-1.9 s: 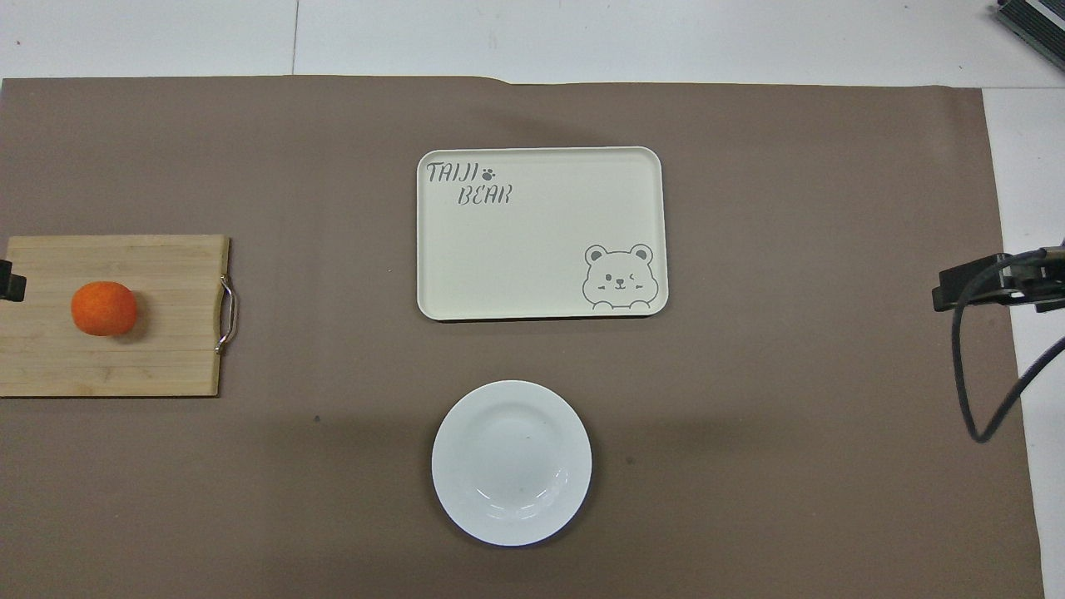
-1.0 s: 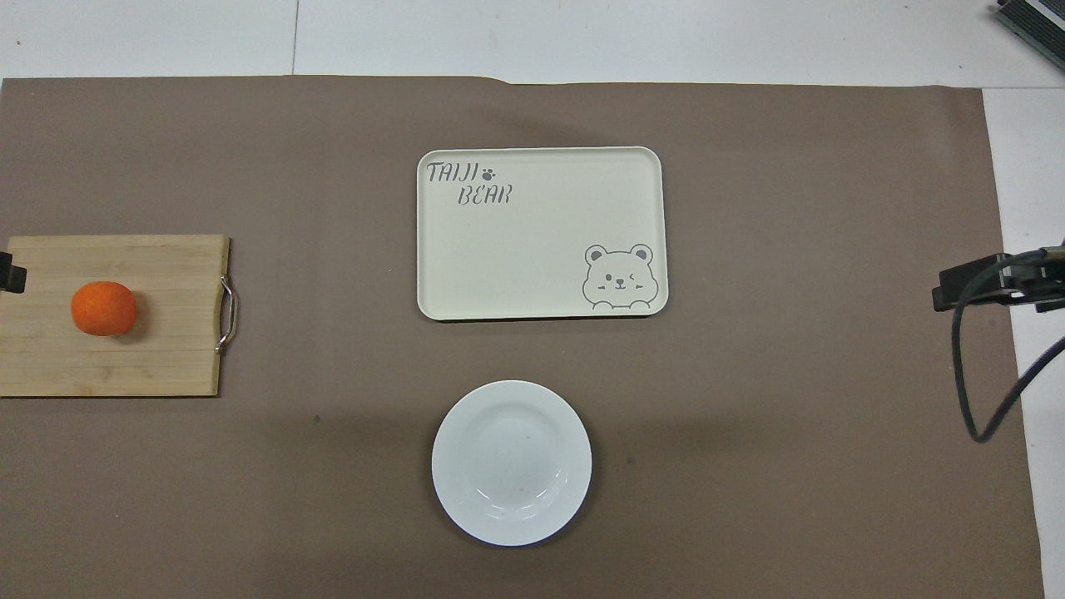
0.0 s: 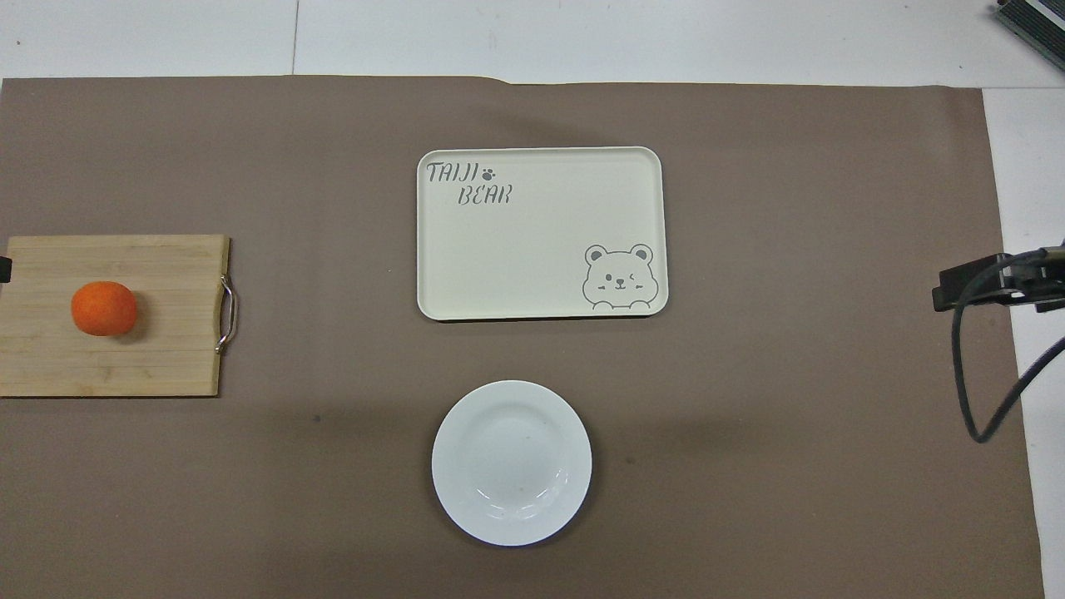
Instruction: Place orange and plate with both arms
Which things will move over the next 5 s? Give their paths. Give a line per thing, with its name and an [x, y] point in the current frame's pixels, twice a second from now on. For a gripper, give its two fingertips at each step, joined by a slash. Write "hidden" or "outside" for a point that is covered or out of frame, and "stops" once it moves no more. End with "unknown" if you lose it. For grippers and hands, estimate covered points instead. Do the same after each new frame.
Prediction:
orange: [103, 308] [103, 308] [103, 308] [103, 308] [103, 308] [103, 308] [105, 310] [100, 306] [91, 293] [149, 319] [356, 381]
robot's left gripper: outside [5, 229]/outside [66, 235]/outside [87, 266]/[15, 271] [123, 289]/[58, 295] [132, 294]/[68, 301] [128, 298]/[76, 304] [121, 293]/[69, 299] [126, 282]/[66, 283] [250, 326]/[188, 322] [400, 368]/[340, 373]

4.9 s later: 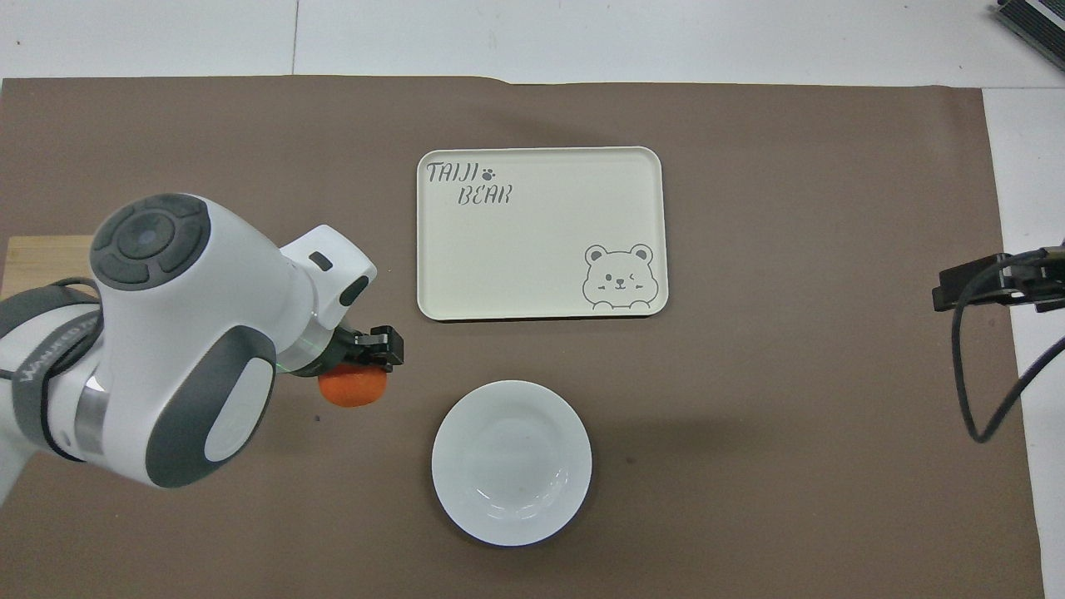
orange: [351, 378] [398, 404] [502, 437] [496, 449] [495, 455] [488, 467] [480, 473] stops
robot's left gripper: [388, 362]/[328, 367] [473, 406]/[416, 409] [528, 427]/[475, 429] [515, 441]/[464, 444] [520, 445]/[469, 447] [519, 450]/[457, 454] [503, 446]/[437, 454] [417, 373]/[341, 389] [269, 311]/[187, 318] [145, 293]/[54, 301] [70, 290]/outside
robot's right gripper: [1037, 301]/[941, 299] [1037, 301]/[941, 299] [1037, 301]/[941, 299] [1037, 301]/[941, 299] [1037, 301]/[941, 299] [1037, 301]/[941, 299] [1037, 301]/[941, 299] [1037, 300]/[941, 299] [968, 317]/[885, 321] [855, 343]/[789, 353] [734, 383]/[679, 391]

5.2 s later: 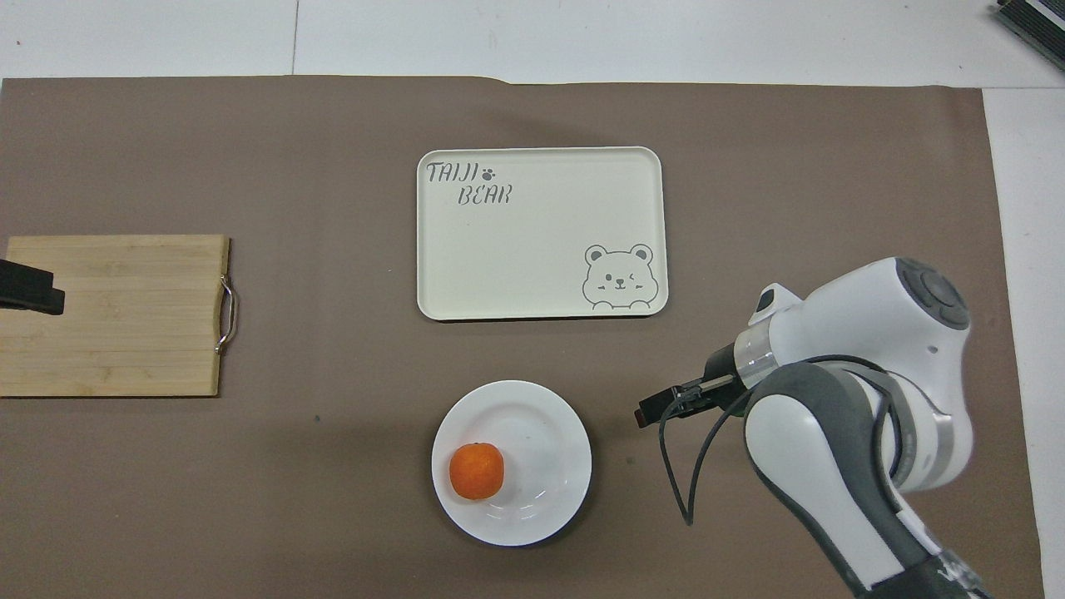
orange: [476, 469] [476, 469] [476, 469] [475, 469] [476, 477] [530, 512] [517, 456] [493, 343] [498, 279] [508, 244] [502, 215]
white plate: [511, 463] [511, 463] [511, 463] [510, 463] [505, 468] [508, 473] [511, 419] [526, 330] [532, 264] [537, 230] [536, 217]
robot's left gripper: [44, 296]/outside [40, 300]/outside [39, 301]/outside [38, 299]/outside [35, 279]/outside [37, 281]/outside [30, 269]/outside stops
robot's right gripper: [694, 404]/[642, 417] [630, 426]/[588, 446] [601, 442]/[564, 463] [582, 457]/[548, 478] [558, 472]/[553, 476] [563, 470]/[559, 472] [564, 437]/[560, 437] [577, 355]/[573, 354] [576, 299]/[573, 297] [574, 259]/[571, 256] [594, 247]/[572, 231]

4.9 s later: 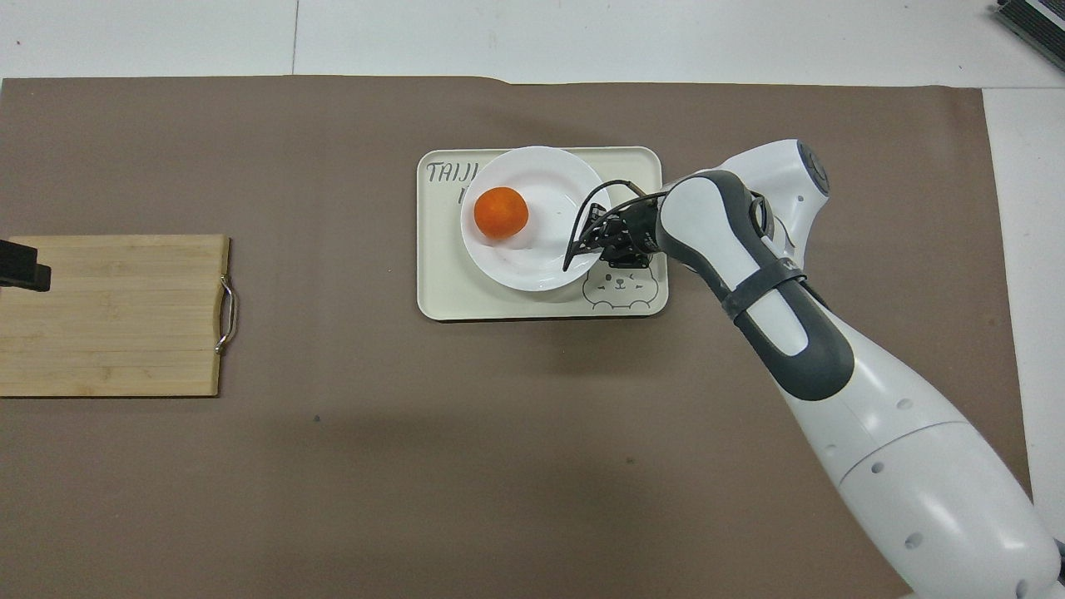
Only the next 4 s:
orange: [501, 213] [511, 231] [514, 233] stops
robot's right gripper: [588, 249]/[570, 235] [668, 223]/[616, 207] [760, 205]/[694, 206] [843, 203]/[764, 215] [927, 233]/[842, 239] [936, 240]/[849, 245] [944, 257]/[854, 260] [949, 261]/[859, 263] [947, 277]/[857, 280]

